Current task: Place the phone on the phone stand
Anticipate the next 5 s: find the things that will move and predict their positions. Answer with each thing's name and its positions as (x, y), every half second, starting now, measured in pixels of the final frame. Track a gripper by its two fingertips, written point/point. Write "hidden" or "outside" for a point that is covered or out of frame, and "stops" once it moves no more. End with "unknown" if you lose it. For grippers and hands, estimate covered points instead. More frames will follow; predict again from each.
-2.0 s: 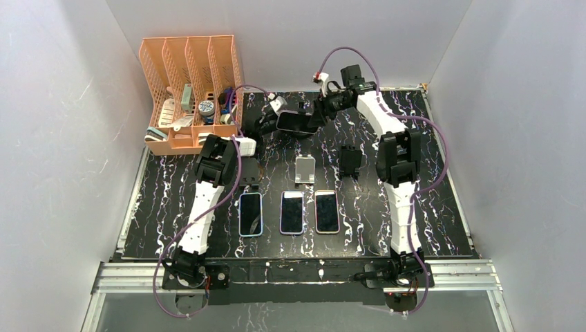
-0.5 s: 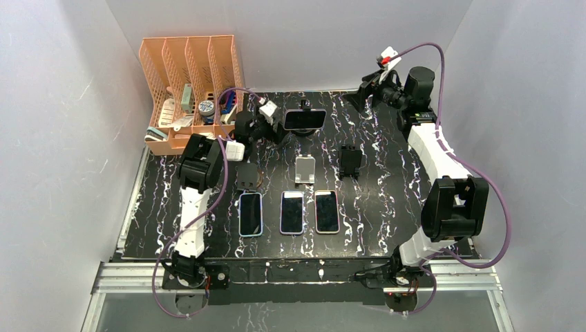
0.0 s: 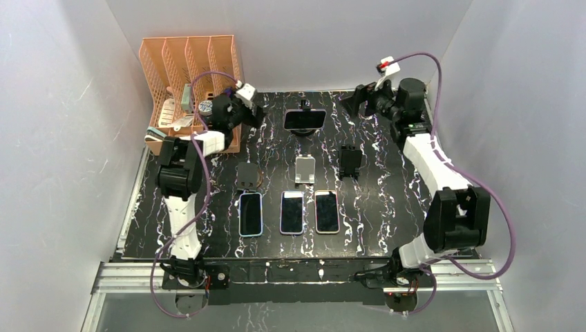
phone with pink case: (327, 212) (327, 212) (327, 212) (327, 212) (327, 212) (329, 212) (332, 206) (337, 195) (345, 186) (348, 172) (349, 163)
robot's left gripper: (251, 102)/(267, 112) (224, 73)/(250, 82) (223, 108)/(248, 107) (211, 119)/(237, 118) (189, 143)/(216, 138) (190, 147)/(217, 143) (191, 146)/(218, 142) (193, 145)/(219, 142) (195, 146)/(221, 143) stops
robot's right gripper: (339, 101)/(360, 92) (304, 172)/(329, 166) (317, 194)/(343, 191) (316, 196)/(341, 196) (315, 200)/(339, 198) (317, 199)/(338, 197) (325, 186)/(347, 185) (330, 180)/(352, 179) (337, 173)/(359, 172) (344, 162)/(367, 162) (346, 147)/(364, 147)

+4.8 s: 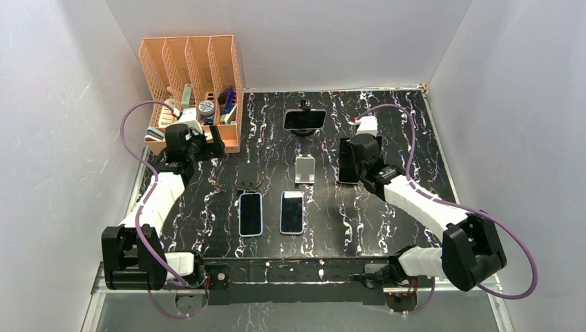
robot's left gripper: (198, 147)/(223, 144) (198, 148)/(224, 145) (202, 149)/(227, 146) (207, 149)/(232, 148) stops
robot's right gripper: (345, 153)/(366, 153) (342, 145)/(365, 144) (338, 144)/(361, 141) (336, 144)/(356, 139) (339, 145)/(358, 139) (337, 148)/(357, 143) (338, 149)/(358, 145) (338, 148)/(356, 144) (339, 146)/(358, 141) (340, 143)/(358, 138) (340, 142)/(358, 137)

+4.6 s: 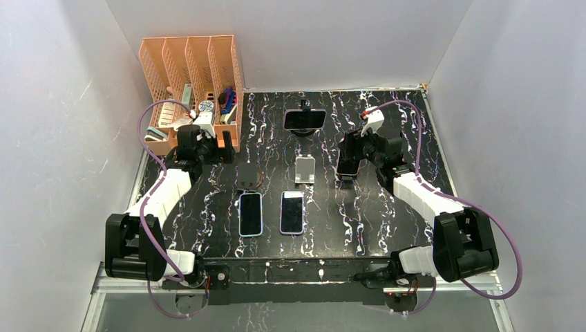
robot's right gripper: (340, 143)/(358, 138) (340, 141)/(359, 135) (343, 138)/(361, 132) (342, 143)/(360, 137) (342, 141)/(360, 136) (340, 141)/(359, 137) (340, 142)/(363, 138) (348, 131)/(372, 127) (314, 157)/(339, 148) (285, 186)/(311, 180) (274, 192)/(299, 190)

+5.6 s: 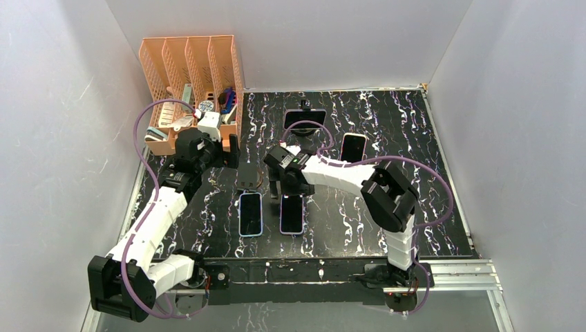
phone with lavender case: (292, 213) (292, 213) (292, 213) (293, 213) (299, 212) (305, 210) (309, 208) (309, 206) (309, 206) (308, 205) (304, 218)
robot's left gripper: (213, 146)/(240, 151) (214, 147)/(240, 151) (213, 147)/(240, 152) (214, 148)/(241, 153) (245, 170)/(265, 182) (275, 198)/(292, 213) (280, 210)/(298, 224) (289, 216)/(303, 227) (296, 217)/(301, 223) (295, 218)/(297, 220) (285, 218)/(286, 221)
robot's right gripper: (279, 197)/(303, 195) (280, 198)/(304, 196) (283, 200)/(308, 198) (284, 200)/(304, 198) (290, 199)/(311, 199) (299, 190)/(319, 194) (305, 186)/(324, 192) (303, 184)/(321, 190) (303, 184)/(321, 189) (304, 183)/(321, 189) (311, 173)/(333, 176)

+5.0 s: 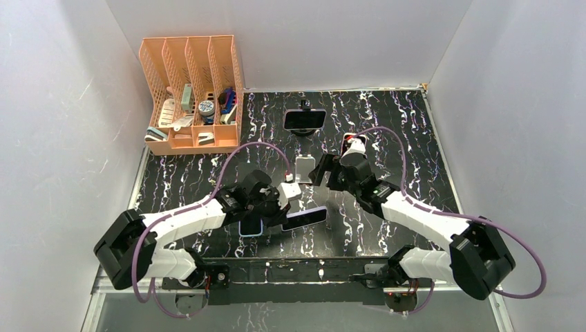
phone with lavender case: (304, 218) (300, 215) (299, 212) (299, 210) (298, 207) (298, 206) (299, 200) (303, 174) (304, 163) (304, 165) (303, 169)
robot's left gripper: (286, 218)/(287, 221) (282, 211)/(283, 215) (281, 208)/(282, 211) (280, 206)/(281, 209) (280, 203)/(281, 206) (280, 201)/(281, 204) (281, 197)/(282, 199) (286, 166)/(287, 169) (288, 157)/(289, 160) (288, 160)/(288, 163) (287, 165)/(288, 168)
robot's right gripper: (310, 174)/(332, 177) (312, 184)/(332, 179) (310, 195)/(318, 186) (315, 205)/(321, 193) (312, 206)/(316, 194) (314, 200)/(315, 197) (315, 198)/(316, 195) (319, 168)/(320, 165) (320, 159)/(321, 156) (319, 161)/(320, 158) (318, 167)/(319, 164)

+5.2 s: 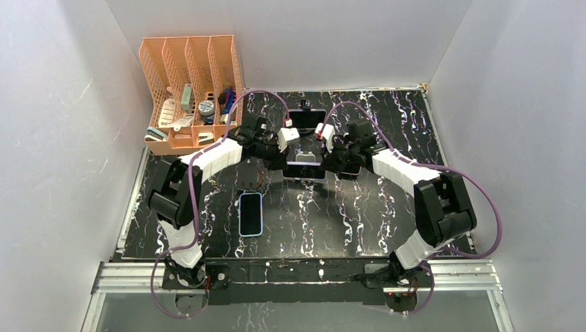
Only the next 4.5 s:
robot's left gripper: (288, 165)/(289, 167) (289, 164)/(290, 166) (289, 152)/(294, 161) (264, 123)/(281, 138) (230, 182)/(255, 179) (183, 177)/(209, 163) (170, 179)/(197, 164) (176, 183)/(202, 169) stops
robot's right gripper: (318, 167)/(319, 164) (319, 166)/(321, 161) (315, 163)/(322, 153) (313, 149)/(329, 131) (272, 161)/(290, 143) (231, 163)/(257, 160) (240, 193)/(265, 187) (240, 197)/(264, 191) (240, 200)/(264, 194) (240, 201)/(264, 196)

